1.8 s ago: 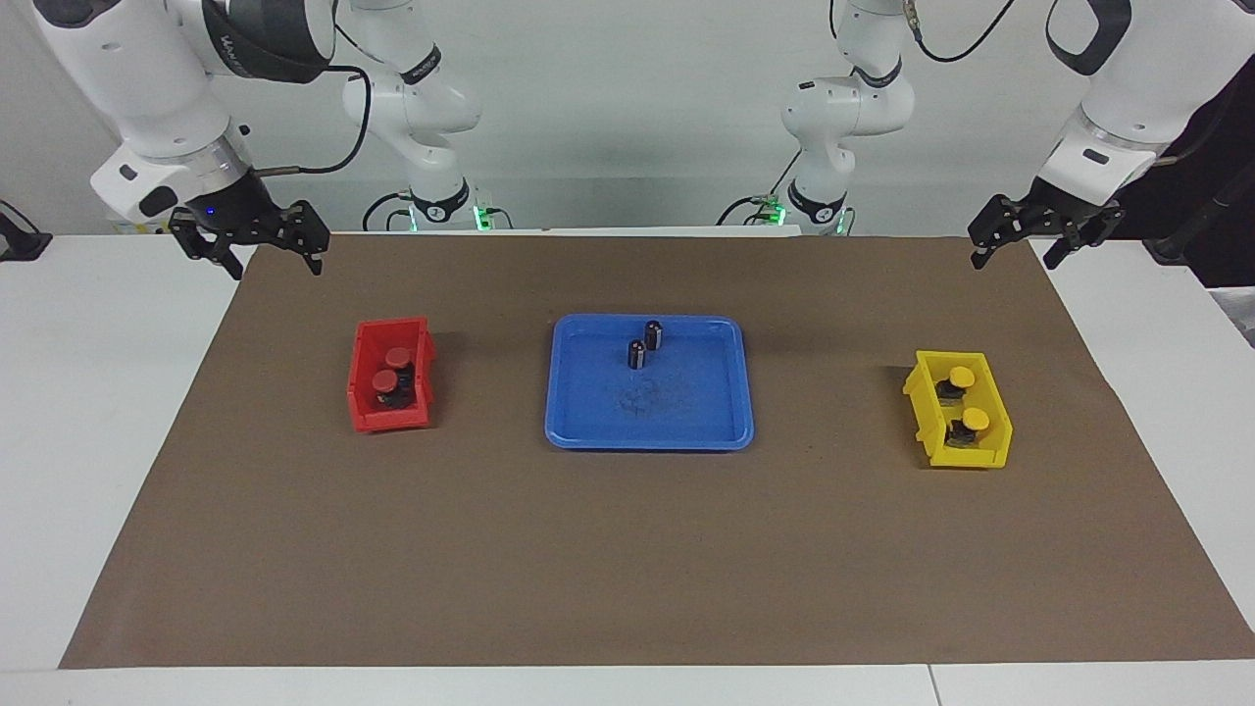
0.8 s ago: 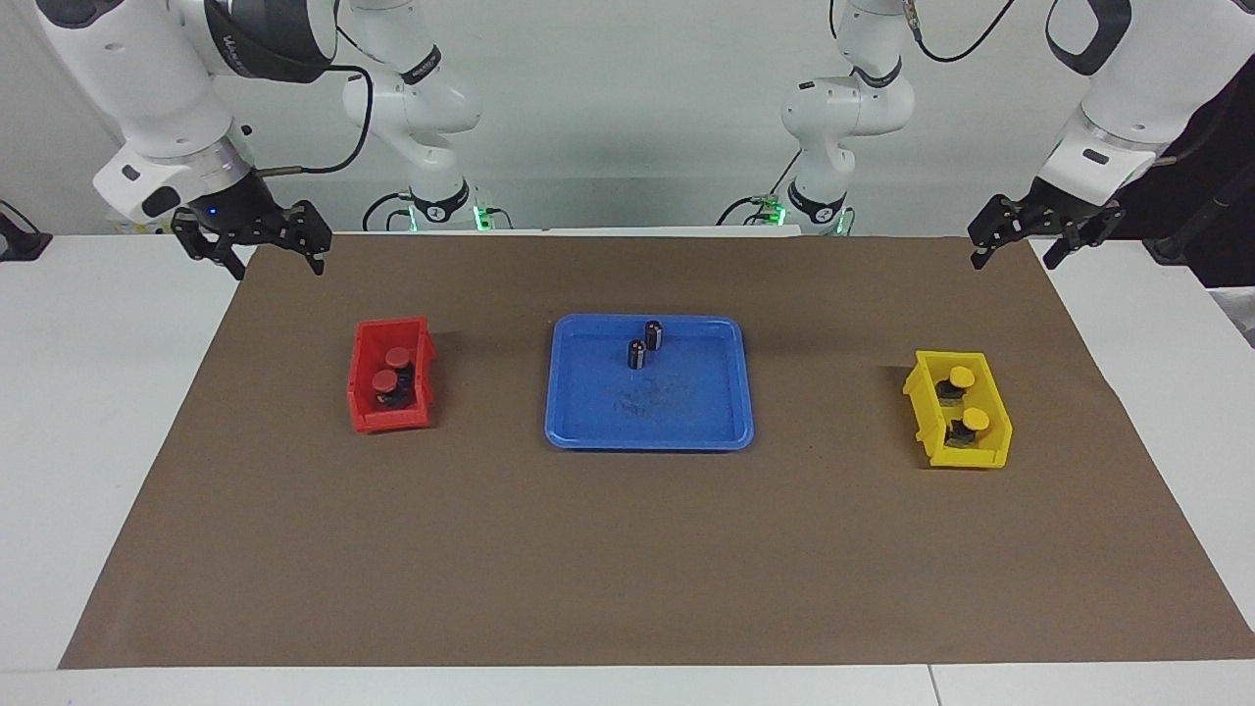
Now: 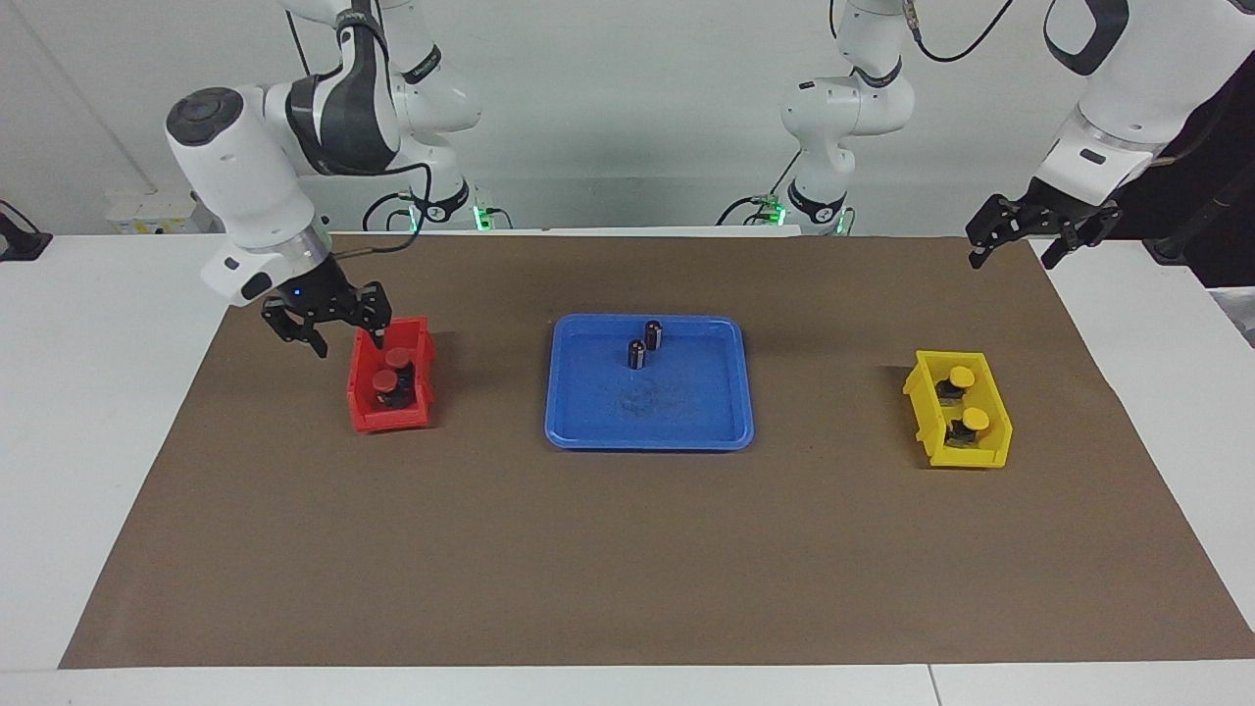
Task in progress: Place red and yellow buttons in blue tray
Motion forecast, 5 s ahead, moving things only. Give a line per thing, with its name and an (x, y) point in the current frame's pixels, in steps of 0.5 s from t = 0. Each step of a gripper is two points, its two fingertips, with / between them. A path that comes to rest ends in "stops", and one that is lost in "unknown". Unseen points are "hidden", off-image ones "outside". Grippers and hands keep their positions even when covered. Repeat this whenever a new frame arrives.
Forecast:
red button: (388, 388) (388, 388) (388, 388) (388, 388) (397, 367) (573, 365) (624, 376) (634, 387) stops
yellow button: (969, 426) (969, 426) (969, 426) (969, 426) (969, 426) (969, 426) (969, 426) (969, 426) (978, 421) (964, 395) (790, 386)
robot's left gripper: (980, 263)/(1047, 263) (977, 265)/(1044, 264) (978, 263)/(1044, 263) (982, 262)/(1047, 261) (998, 278)/(1063, 275) (984, 366)/(1034, 363) (971, 414)/(1012, 411) (957, 421)/(996, 418) (970, 423)/(994, 421) (958, 386)/(987, 383) (740, 374)/(765, 372)
robot's right gripper: (325, 354)/(378, 346) (354, 390)/(398, 385) (365, 394)/(405, 389) (375, 393)/(399, 391) (374, 372)/(401, 368) (572, 359)/(598, 358) (615, 386)/(640, 385) (620, 390)/(646, 390) (525, 379)/(586, 379) (329, 354)/(386, 345) (355, 362)/(401, 355)

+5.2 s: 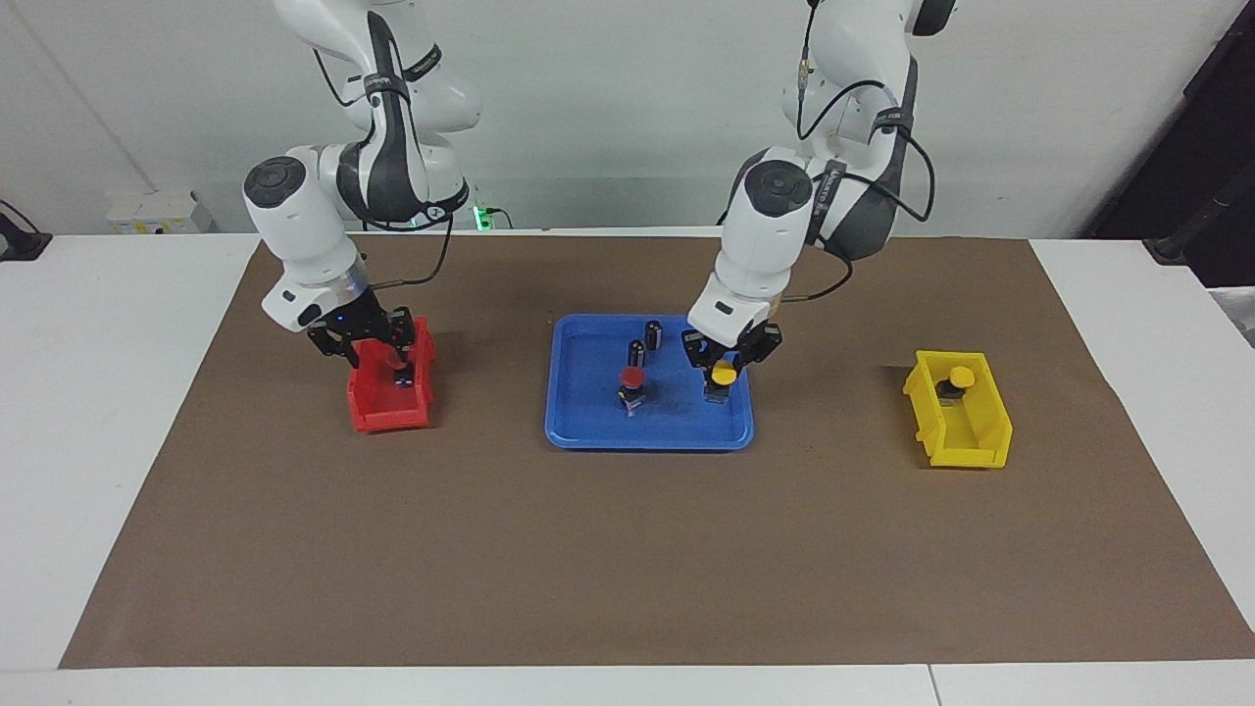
red button: (400, 367) (400, 367) (400, 367) (394, 363) (409, 354) (558, 361) (574, 383) (582, 394) stops
yellow button: (720, 382) (686, 384) (682, 395) stops
yellow button: (955, 384) (955, 384) (955, 384) (955, 384) (955, 384) (955, 384) (955, 384) (955, 384) (955, 384) (957, 387) (923, 382)
robot's left gripper: (706, 379)/(730, 377) (671, 381)/(694, 377) (669, 394)/(694, 389) (731, 349)/(788, 338) (948, 282)/(1014, 285) (982, 349)/(1031, 349) (950, 380)/(991, 379) (950, 383)/(989, 379) (949, 387)/(986, 383) (953, 389)/(975, 386) (987, 379)/(1011, 376)
robot's right gripper: (358, 365)/(403, 360) (371, 369)/(413, 363) (372, 369)/(413, 363) (382, 368)/(406, 364) (369, 350)/(397, 345) (569, 365)/(595, 363) (564, 392)/(589, 391) (559, 393)/(598, 391) (395, 336)/(463, 341) (222, 265)/(294, 267) (230, 269)/(303, 270)

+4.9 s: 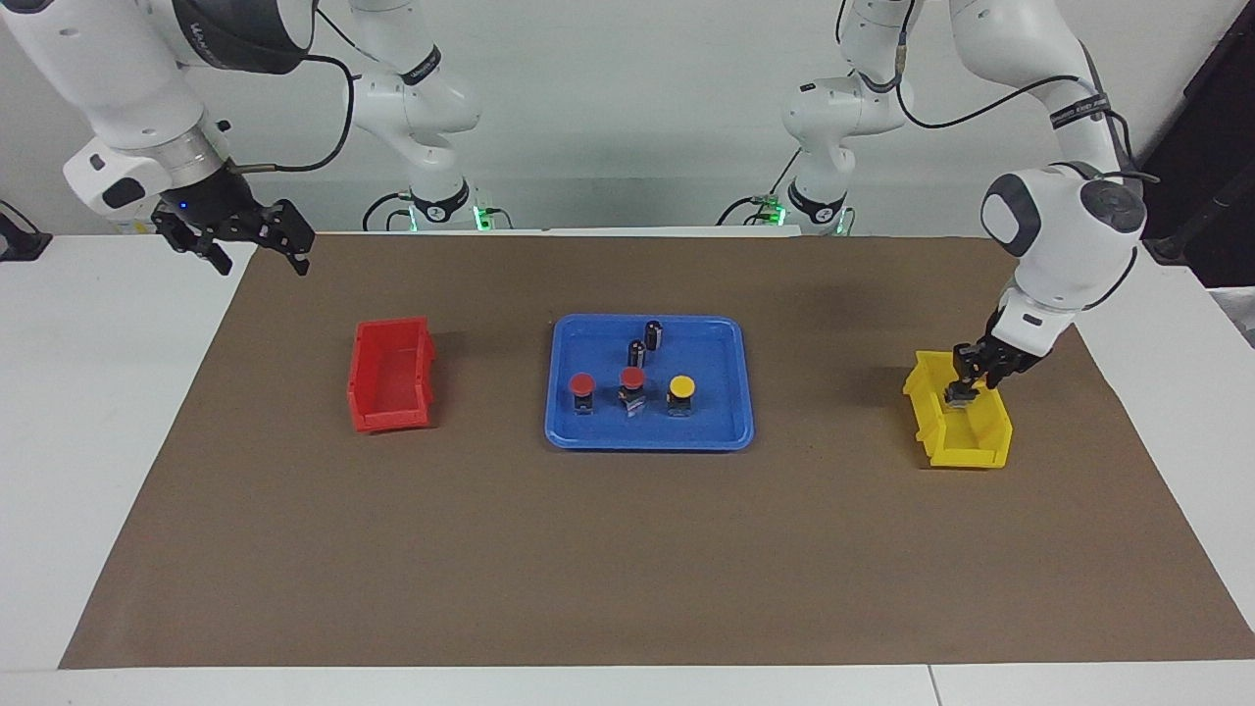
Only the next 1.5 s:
yellow button: (967, 386) (813, 371) (740, 378) (726, 389)
robot's left gripper: (968, 389)/(991, 386) (858, 370)/(884, 366) (721, 385)/(744, 382) (715, 392)/(741, 389)

